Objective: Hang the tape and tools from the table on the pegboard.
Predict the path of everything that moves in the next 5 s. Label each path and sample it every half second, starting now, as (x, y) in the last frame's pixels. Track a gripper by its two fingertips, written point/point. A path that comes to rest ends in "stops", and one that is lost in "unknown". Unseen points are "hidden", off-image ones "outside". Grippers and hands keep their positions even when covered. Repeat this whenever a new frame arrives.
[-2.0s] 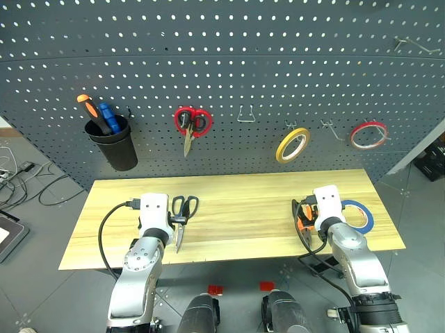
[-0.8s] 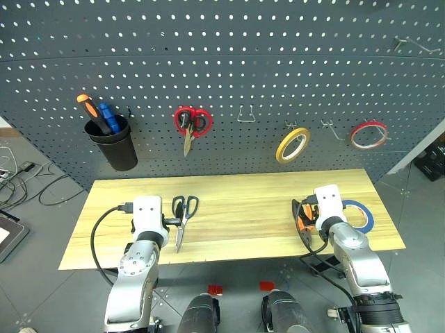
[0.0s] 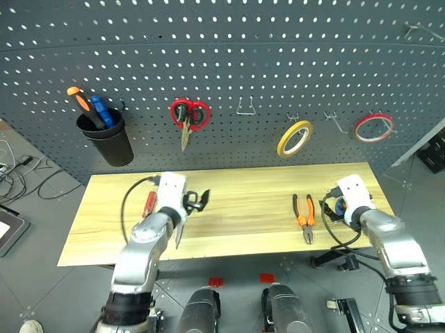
blue tape roll: (353, 208) (352, 201) (353, 194) (354, 186) (352, 189) (347, 166) (334, 147) (323, 137) (319, 134) (320, 125) (329, 118)
orange and black pliers: (305, 217) (301, 210) (301, 204) (300, 198) (301, 198) (299, 203) (297, 210) (296, 214) (295, 214) (296, 210) (302, 205)
blue-handled scissors: (182, 214) (175, 211) (171, 205) (168, 200) (168, 200) (169, 206) (171, 213) (171, 218) (170, 218) (171, 215) (173, 206)
red-handled screwdriver: (146, 217) (138, 216) (132, 213) (127, 210) (128, 210) (131, 215) (134, 221) (136, 226) (135, 227) (134, 224) (134, 215)
left gripper: (164, 187)/(209, 189) (209, 180)/(243, 192) (249, 175)/(271, 196) (290, 171)/(298, 201) (287, 169)/(299, 198) (272, 166)/(288, 192) (262, 160)/(281, 184) (254, 156)/(276, 179) (251, 164)/(273, 187) (232, 205)/(246, 232) (227, 215)/(241, 244)
right gripper: (321, 202)/(362, 194) (329, 199)/(362, 191) (336, 194)/(361, 188) (343, 189)/(360, 185) (341, 197)/(349, 193) (333, 176)/(340, 173) (320, 158)/(326, 156) (309, 147)/(317, 146) (304, 176)/(326, 159) (296, 192)/(329, 185) (290, 195)/(322, 190)

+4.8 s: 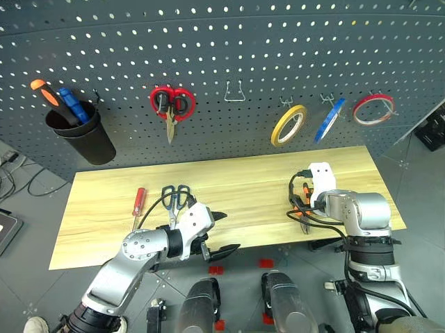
blue tape roll: (330, 120) (329, 116) (332, 113) (335, 112) (334, 111) (333, 111) (334, 109) (335, 108) (336, 108) (339, 111) (337, 122)
orange and black pliers: (302, 207) (300, 203) (302, 200) (302, 199) (300, 198) (298, 197) (296, 196) (295, 195) (290, 187) (265, 158) (252, 97)
red-handled screwdriver: (136, 216) (133, 214) (132, 212) (131, 211) (131, 211) (130, 211) (129, 211) (129, 211) (129, 211) (132, 210) hidden
left gripper: (227, 215)/(241, 245) (226, 214)/(241, 243) (225, 212)/(240, 241) (225, 211)/(240, 239) (225, 211)/(240, 239) (225, 211)/(239, 239) (223, 210)/(238, 238) (223, 210)/(238, 238) (224, 202)/(240, 230) (208, 194)/(235, 216) (171, 157)/(211, 173)
right gripper: (291, 197)/(324, 191) (289, 193)/(318, 189) (289, 191)/(316, 188) (288, 191)/(314, 187) (285, 191)/(311, 187) (282, 192)/(309, 187) (280, 192)/(306, 186) (280, 191)/(304, 185) (275, 183)/(296, 175) (251, 153)/(274, 144) (237, 89)/(268, 80)

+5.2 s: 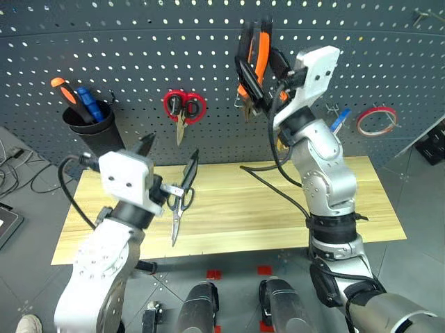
blue tape roll: (335, 128) (332, 131) (332, 131) (332, 131) (333, 132) (334, 131) (334, 131) (337, 126) (341, 119) (346, 112) (347, 111)
orange and black pliers: (253, 67) (246, 49) (246, 61) (247, 83) (248, 91) (248, 89) (248, 88) (249, 82) (249, 72) (248, 62) (249, 60)
blue-handled scissors: (179, 212) (179, 212) (179, 212) (179, 212) (179, 212) (179, 212) (180, 212) (180, 208) (177, 203) (175, 198) (175, 198)
red-handled screwdriver: hidden hidden hidden hidden hidden hidden hidden (143, 213) (139, 209) (135, 205) (135, 204)
left gripper: (154, 133)/(197, 148) (178, 132)/(216, 143) (177, 122)/(217, 131) (180, 116)/(219, 126) (183, 113)/(220, 124) (183, 130)/(217, 142) (169, 166)/(205, 176) (140, 205)/(181, 208) (146, 209)/(180, 210) (151, 212)/(179, 213) (154, 211)/(179, 212)
right gripper: (236, 58)/(271, 49) (227, 40)/(264, 32) (229, 50)/(263, 42) (229, 63)/(262, 54) (231, 61)/(268, 51) (233, 86)/(266, 74) (234, 161)/(254, 133) (239, 216)/(243, 179) (234, 225)/(236, 188) (229, 234)/(229, 197) (230, 231)/(230, 194)

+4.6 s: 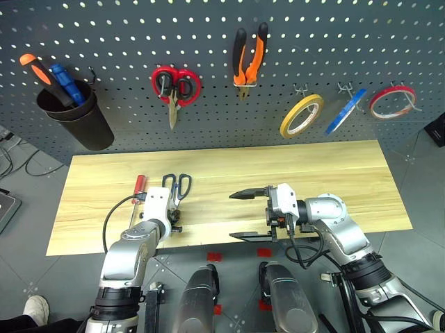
blue tape roll: (346, 111) (348, 111) (349, 110) (350, 110) (351, 110) (350, 110) (349, 110) (348, 111) (343, 119) (341, 122) (339, 124)
orange and black pliers: (248, 61) (249, 60) (249, 59) (250, 59) (250, 59) (249, 59) (249, 58) (250, 61) (248, 72) (248, 77) (248, 81)
blue-handled scissors: (175, 198) (175, 198) (176, 198) (177, 198) (178, 198) (178, 197) (180, 191) (192, 181) (200, 147) (191, 134) (182, 125)
left gripper: (152, 212)/(178, 212) (155, 211)/(180, 212) (159, 211)/(182, 212) (160, 209)/(185, 210) (165, 203)/(186, 204) (174, 200)/(183, 201) (175, 201)/(181, 203) (185, 193)/(190, 195) (192, 158)/(198, 161) (183, 148)/(190, 150) (176, 141)/(183, 143)
right gripper: (229, 234)/(229, 197) (230, 230)/(230, 194) (230, 226)/(231, 191) (232, 223)/(234, 189) (231, 219)/(234, 186) (231, 218)/(234, 185) (233, 214)/(236, 181) (240, 195)/(249, 163) (241, 165)/(257, 137) (240, 155)/(258, 126) (239, 146)/(258, 117)

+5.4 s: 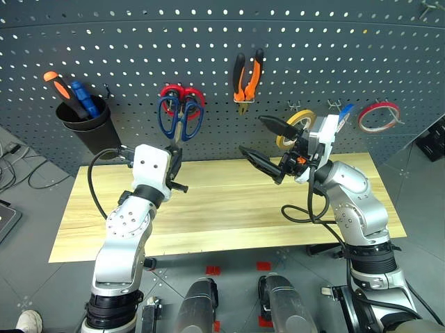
blue tape roll: (338, 124) (336, 123) (337, 120) (337, 116) (341, 109) (346, 101) (344, 99) (353, 103) (341, 119) (339, 123) (338, 125)
orange and black pliers: (247, 81) (244, 82) (243, 76) (242, 71) (241, 61) (240, 47) (236, 46) (248, 48) (249, 72) (248, 77) (248, 81)
blue-handled scissors: (178, 130) (177, 121) (176, 116) (174, 110) (170, 103) (163, 94) (159, 93) (169, 94) (180, 108) (182, 113) (183, 115)
red-handled screwdriver: hidden hidden hidden hidden (130, 207) (128, 203) (127, 205) hidden (127, 135) hidden (79, 42)
left gripper: (173, 146)/(180, 148) (161, 142)/(190, 145) (140, 163)/(173, 165) (119, 184)/(157, 184) (101, 191)/(142, 191) (113, 188)/(145, 188) (127, 182)/(138, 183) (163, 185)/(170, 187) (124, 121)/(137, 123) (89, 66)/(103, 67) (69, 43)/(85, 43)
right gripper: (239, 146)/(259, 117) (237, 149)/(255, 119) (218, 169)/(233, 137) (199, 190)/(211, 154) (186, 198)/(196, 162) (185, 195)/(198, 160) (186, 192)/(199, 158) (212, 189)/(225, 155) (220, 135)/(243, 109) (213, 120)/(238, 93) (208, 111)/(236, 85)

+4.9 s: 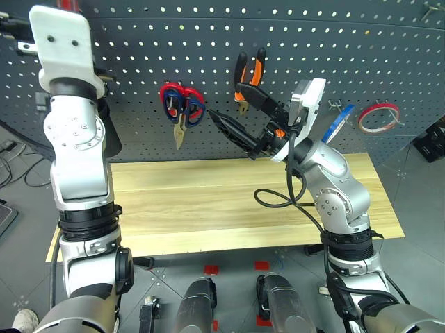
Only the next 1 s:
red-handled screwdriver: (76, 35) (89, 69) (102, 104)
left gripper: (71, 40)/(85, 40) (63, 56)/(83, 54) (54, 72)/(82, 68)
right gripper: (208, 110)/(236, 84) (211, 114)/(238, 88) (213, 119)/(240, 92)

